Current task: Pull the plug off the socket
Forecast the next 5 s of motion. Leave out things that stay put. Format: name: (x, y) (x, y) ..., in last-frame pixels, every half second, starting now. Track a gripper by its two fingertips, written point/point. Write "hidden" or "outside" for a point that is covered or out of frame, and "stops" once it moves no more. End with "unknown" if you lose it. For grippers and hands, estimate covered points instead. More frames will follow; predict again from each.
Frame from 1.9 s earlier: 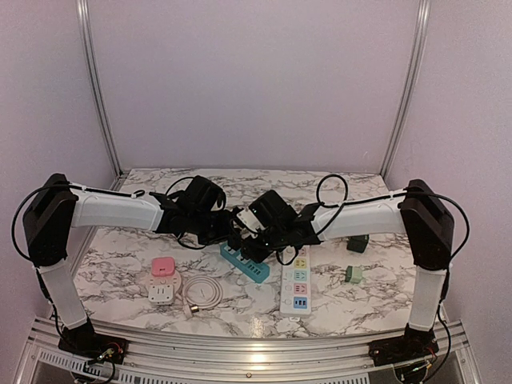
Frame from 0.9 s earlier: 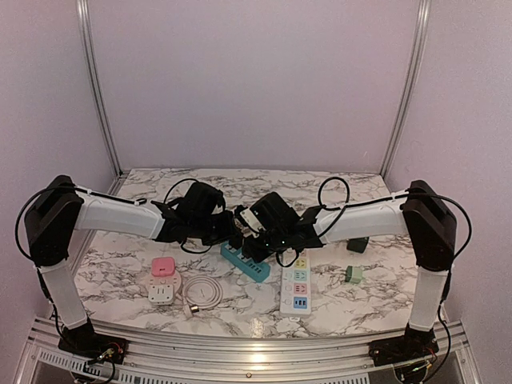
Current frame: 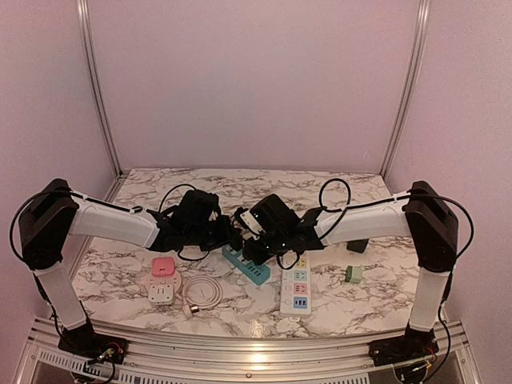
small dark gray charger: hidden hidden hidden hidden (313, 202) (316, 208) (315, 212) (314, 217) (314, 217) hidden hidden
robot's left gripper: (235, 238)/(235, 238) (238, 238)/(238, 238) (238, 239)/(238, 239) (239, 238)/(239, 238) (241, 237)/(241, 237) (235, 230)/(235, 230) (233, 231)/(233, 231) (230, 236)/(230, 236) (222, 240)/(222, 240) (209, 246)/(209, 246) (208, 248)/(208, 248)
robot's right gripper: (246, 251)/(252, 247) (248, 252)/(254, 248) (256, 226)/(263, 223) (275, 212)/(282, 210) (320, 193)/(326, 194) (313, 204)/(318, 207) (314, 210)/(318, 213) (315, 215)/(324, 220) (312, 208)/(324, 211) (263, 219)/(278, 213) (231, 230)/(245, 220)

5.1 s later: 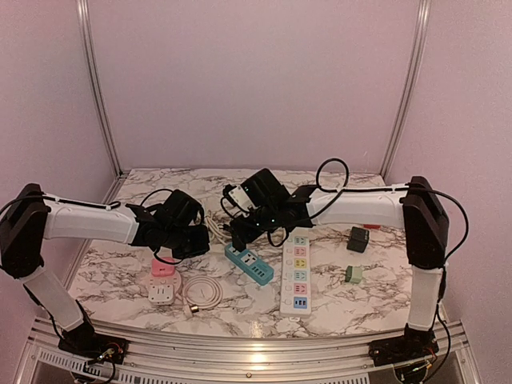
black adapter with thin cord: (238, 242) (238, 242) (239, 239) (240, 236) (238, 235) (238, 234) (238, 234) (237, 229) (239, 214) (257, 181) (262, 171)
robot's left gripper: (208, 248)/(208, 248) (211, 245)/(211, 245) (216, 248)/(216, 248) (224, 249)/(224, 249) (235, 251)/(235, 251) (238, 253)/(238, 253) (237, 253)/(237, 253) (237, 254)/(237, 254) (237, 253)/(237, 253) (234, 247)/(234, 247) (226, 236)/(226, 236)
robot's right gripper: (232, 233)/(245, 223) (234, 239)/(245, 231) (236, 240)/(241, 236) (239, 234)/(245, 232) (236, 233)/(242, 232) (236, 233)/(242, 232) (235, 233)/(242, 232) (234, 226)/(241, 225) (236, 216)/(242, 214) (259, 178)/(265, 178) (255, 159)/(260, 160)

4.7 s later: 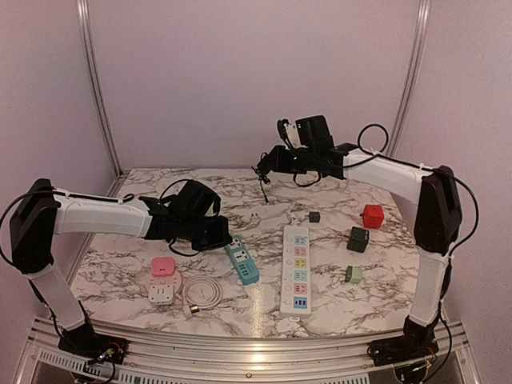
black adapter with thin cord: (265, 166) (260, 174) (258, 184) (262, 197) (263, 200) (264, 204) (265, 206) (265, 206) hidden hidden hidden
white square plug adapter: (161, 294) (161, 294) (161, 294) (161, 294) (161, 294) (161, 294) (166, 291) (179, 284) (189, 280) stops
pink square plug adapter: (163, 266) (163, 266) (163, 266) (163, 266) (163, 266) (163, 266) (172, 265) (196, 262) (213, 261) (218, 262) (218, 262)
round pink socket with cord: (163, 284) (163, 284) (163, 284) (163, 284) (163, 284) (163, 284) (170, 282) (189, 278) (203, 276) (207, 275) (207, 275)
robot's left gripper: (231, 241)/(231, 241) (223, 235)/(223, 235) (219, 238)/(219, 238) (191, 231)/(191, 231) (152, 242)/(152, 242) (135, 265)/(135, 265) (140, 280)/(140, 280) (158, 278)/(158, 278) (192, 260)/(192, 260) (166, 277)/(169, 275) (167, 289)/(174, 282)
robot's right gripper: (264, 162)/(269, 163) (249, 167)/(253, 168) (260, 180)/(263, 182) (262, 193)/(266, 195) (263, 198)/(268, 201) (261, 199)/(272, 205) (263, 199)/(278, 204) (260, 181)/(277, 184) (250, 208)/(269, 207) (222, 236)/(238, 230) (218, 246)/(232, 241)

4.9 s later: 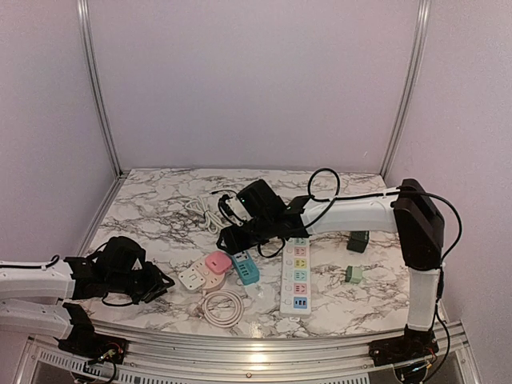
white square plug adapter: (191, 279) (193, 279) (195, 278) (197, 277) (200, 274) (203, 272) stops
pink square plug adapter: (218, 262) (219, 262) (220, 262) (222, 262) (227, 262) (232, 262) (230, 262) (230, 262) hidden hidden hidden
round pink socket with cord: (207, 275) (208, 275) (209, 275) (211, 274) (215, 273) stops
robot's left gripper: (167, 289)/(173, 283) (176, 286)/(183, 275) (186, 284)/(192, 271) (193, 279)/(197, 271) (200, 271)/(202, 268) (199, 270)/(201, 267) (198, 269)/(200, 266) (198, 268)/(200, 265) (199, 270)/(204, 265) stops
robot's right gripper: (218, 246)/(232, 241) (218, 248)/(232, 242) (218, 248)/(232, 242) (218, 249)/(232, 243) (216, 262)/(224, 257) (219, 261)/(222, 259) (222, 260)/(225, 258) (225, 263)/(227, 261) stops

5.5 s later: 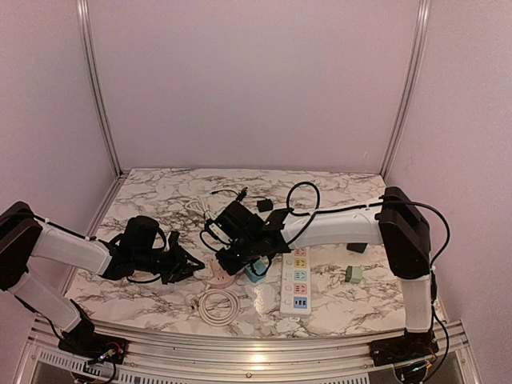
white square plug adapter: (202, 270) (200, 268) (204, 260) (201, 256) hidden hidden hidden hidden (147, 227) (147, 227) hidden
robot's left gripper: (202, 269)/(204, 266) (201, 266)/(203, 264) (204, 259)/(206, 255) (202, 256)/(204, 253) (181, 232)/(185, 230) (151, 212)/(155, 212) (143, 216)/(147, 217) (142, 224)/(146, 226) (141, 224)/(152, 230) (139, 217)/(159, 223) (161, 240)/(183, 240)
robot's right gripper: (223, 265)/(225, 263) (221, 264)/(223, 262) (219, 264)/(221, 263) (219, 264)/(221, 263) (219, 256)/(223, 254) (239, 225)/(249, 222) (245, 226)/(261, 220) (245, 225)/(262, 219) (244, 226)/(261, 221) (241, 239)/(257, 234) (235, 258)/(250, 254)

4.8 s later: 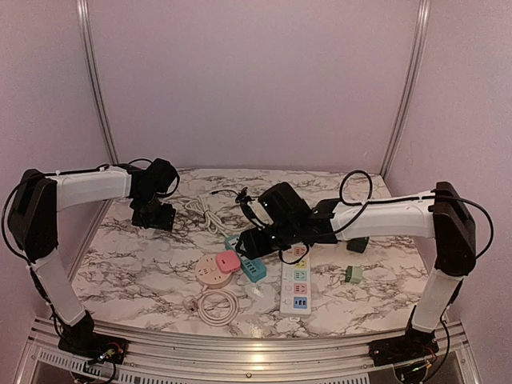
teal power strip: (246, 258) (246, 258) (247, 257) (258, 247) stops
robot's left gripper: (148, 225)/(169, 228) (169, 252)/(189, 250) (174, 251)/(194, 248) (177, 255)/(197, 252) (182, 269)/(199, 265) (189, 273)/(205, 270) (193, 273)/(208, 270) (194, 273)/(209, 270) (195, 273)/(210, 270) stops
robot's right gripper: (237, 249)/(253, 244) (236, 271)/(251, 268) (231, 286)/(246, 282) (239, 257)/(254, 257) (229, 259)/(242, 261) (225, 263)/(236, 265) (225, 262)/(232, 263) (223, 258)/(228, 260) (225, 261)/(229, 262) (227, 258)/(230, 259) (229, 257)/(231, 258)

